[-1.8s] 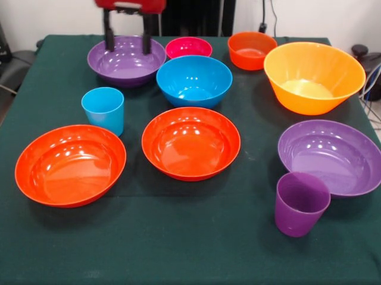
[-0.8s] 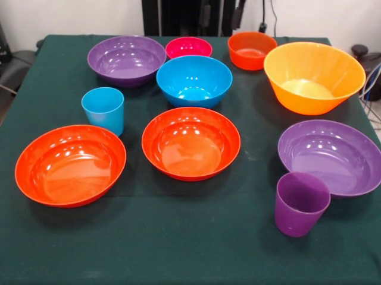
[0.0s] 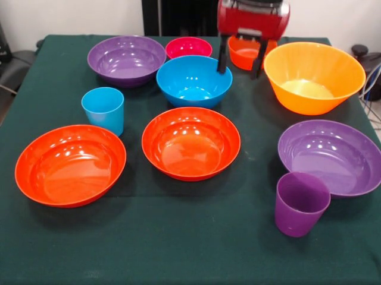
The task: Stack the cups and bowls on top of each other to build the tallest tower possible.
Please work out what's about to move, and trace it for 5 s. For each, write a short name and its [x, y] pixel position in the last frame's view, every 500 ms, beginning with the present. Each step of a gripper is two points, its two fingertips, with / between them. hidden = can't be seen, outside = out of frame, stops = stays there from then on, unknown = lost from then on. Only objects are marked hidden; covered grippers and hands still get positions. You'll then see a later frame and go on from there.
gripper: [253, 79]/[228, 75] [250, 125]/[223, 118] [268, 146]/[240, 138] [302, 164]/[272, 155] [319, 178]/[287, 168] [317, 188]/[284, 178] [312, 189]/[279, 179] [307, 183]/[275, 173] [299, 167]/[269, 157] [297, 168]/[267, 159] [297, 174]/[266, 164]

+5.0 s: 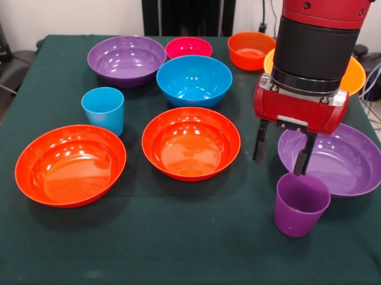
purple cup: [301, 204] [301, 204] [301, 204] [301, 204] [301, 204] [301, 204] [301, 204] [301, 204] [303, 203] [309, 202] [312, 201]
shallow purple bowl: [330, 159] [330, 159] [330, 159] [330, 159] [330, 159] [330, 159] [330, 159] [330, 159] [330, 158] [331, 155] [336, 141]
gripper: [297, 174]/[266, 164] [295, 174]/[265, 164] [294, 182]/[264, 173] [298, 188]/[267, 179] [296, 188]/[265, 179] [288, 187]/[259, 178] [285, 187]/[257, 178] [290, 195]/[263, 186] [309, 197]/[283, 189] [308, 192]/[288, 185] [290, 190]/[290, 190]

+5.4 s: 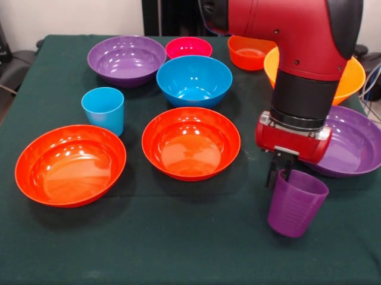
purple cup: [296, 202] [277, 180] [257, 116] [226, 37] [131, 11] [97, 23] [103, 27] [102, 35] [100, 44] [114, 55] [131, 62]
gripper: [276, 191]/[276, 191] [258, 170]/[258, 170] [234, 107]/[234, 107] [194, 13]/[194, 13] outside [78, 11]/[78, 11] [86, 21]/[86, 21] [85, 28]/[85, 28] [84, 40]/[84, 40] [99, 51]/[99, 51] [116, 60]/[116, 60]

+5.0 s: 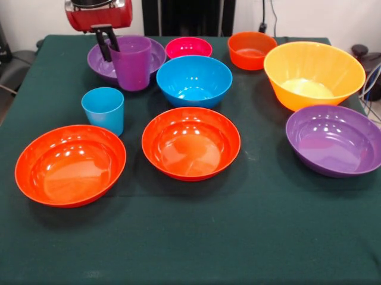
purple cup: [131, 62] [135, 64] [131, 67] [122, 72] [114, 78] [96, 76] [83, 74] [79, 74] [79, 74] [82, 74] [86, 73]
gripper: [116, 60]/[116, 60] [119, 62]/[119, 62] [117, 64]/[117, 64] [105, 70]/[105, 70] [98, 75]/[98, 75] [80, 72]/[80, 72] [65, 69]/[65, 69] [63, 70]/[63, 70] [63, 70]/[63, 70] [64, 70]/[64, 70] [70, 69]/[70, 69]

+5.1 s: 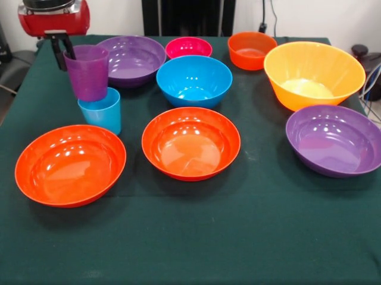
purple cup: [87, 72] [95, 77] [103, 82] [105, 83] [106, 83] [104, 84] [97, 87] [93, 94] stops
gripper: [72, 69]/[72, 69] [80, 73]/[80, 73] [88, 77]/[88, 77] [91, 78]/[91, 78] [91, 79]/[91, 79] [89, 80]/[89, 80] [80, 84]/[80, 84] [77, 90]/[77, 90] stops

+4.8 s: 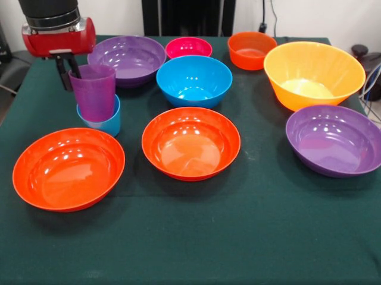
purple cup: [93, 93] [91, 92] [92, 92] [94, 91] [98, 89] [98, 85] [97, 85] [98, 99] [98, 103] stops
gripper: [77, 89]/[77, 89] [75, 89]/[75, 89] [75, 89]/[75, 89] [78, 88]/[78, 88] [82, 86]/[82, 86] [83, 82]/[83, 82] [81, 81]/[81, 81] [91, 80]/[72, 82] [92, 80]/[70, 82] [92, 79]/[69, 81] [76, 47]/[49, 47]

